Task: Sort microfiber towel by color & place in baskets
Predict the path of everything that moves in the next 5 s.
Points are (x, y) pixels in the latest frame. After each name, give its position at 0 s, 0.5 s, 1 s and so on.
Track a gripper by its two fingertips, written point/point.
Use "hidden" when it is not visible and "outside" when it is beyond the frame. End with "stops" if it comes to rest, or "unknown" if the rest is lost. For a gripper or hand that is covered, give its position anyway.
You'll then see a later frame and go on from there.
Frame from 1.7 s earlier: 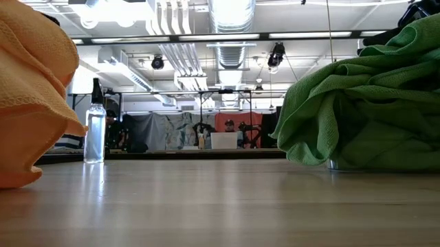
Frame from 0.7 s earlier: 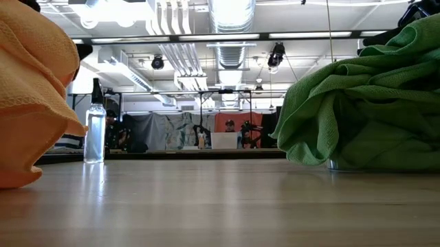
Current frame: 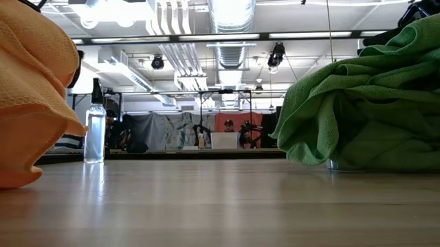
robot's left gripper: (88, 47)/(57, 27) (60, 24)/outside (51, 28)/outside (57, 30)/(2, 6) stops

